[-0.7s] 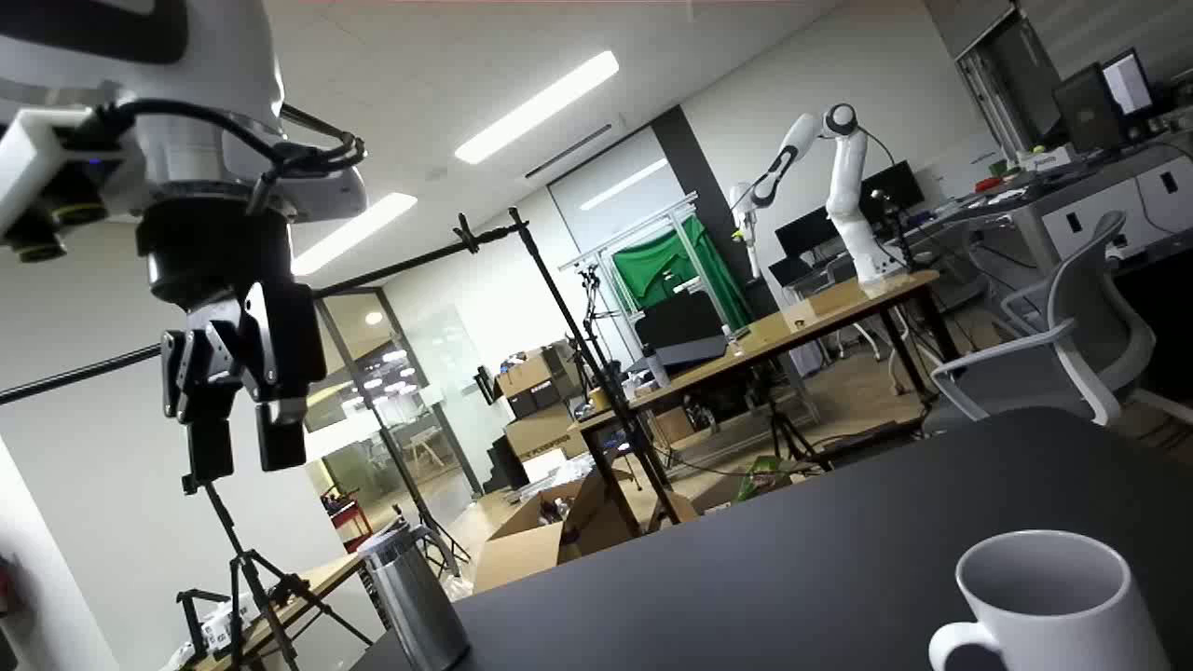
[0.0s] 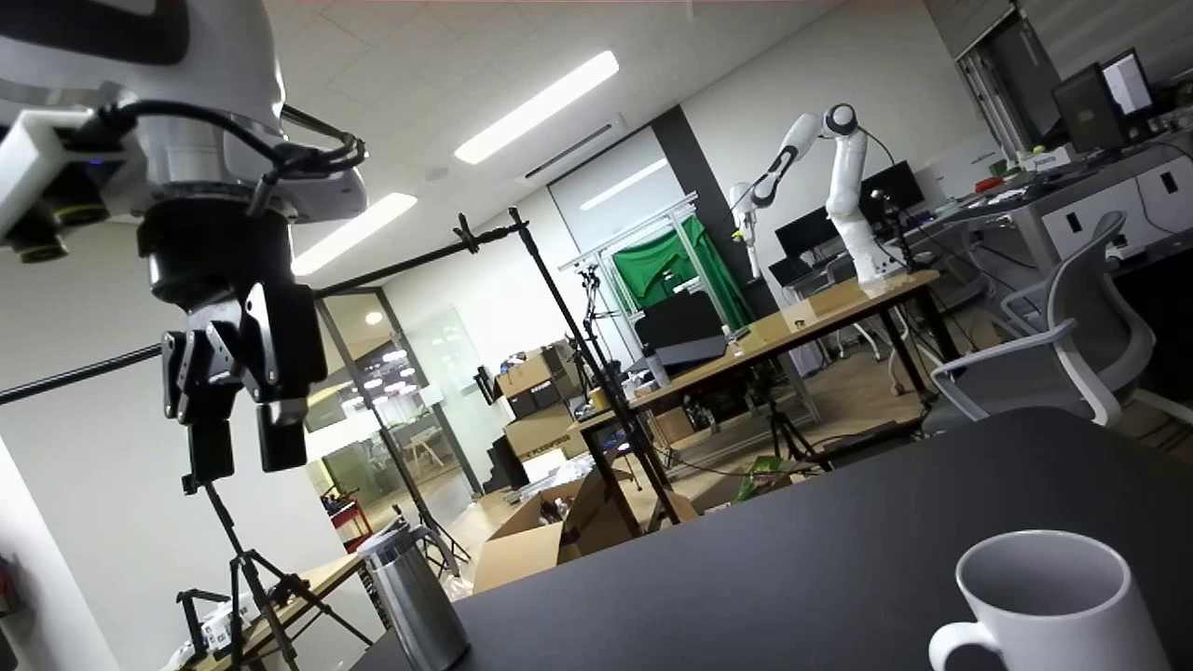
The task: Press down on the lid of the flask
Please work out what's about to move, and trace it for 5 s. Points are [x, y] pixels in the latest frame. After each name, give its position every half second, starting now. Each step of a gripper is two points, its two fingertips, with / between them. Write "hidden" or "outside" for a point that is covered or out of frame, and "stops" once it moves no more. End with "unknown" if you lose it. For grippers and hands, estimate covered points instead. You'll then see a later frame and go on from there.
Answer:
black robot gripper: [212, 477]/[283, 468] [293, 469]/[338, 463] [348, 465]/[370, 461] [362, 469]/[370, 464] [365, 478]/[373, 472] [369, 486]/[376, 480] [374, 497]/[381, 491] [386, 514]/[392, 508] [395, 522]/[401, 517] [399, 515]/[405, 509] [400, 500]/[410, 493]

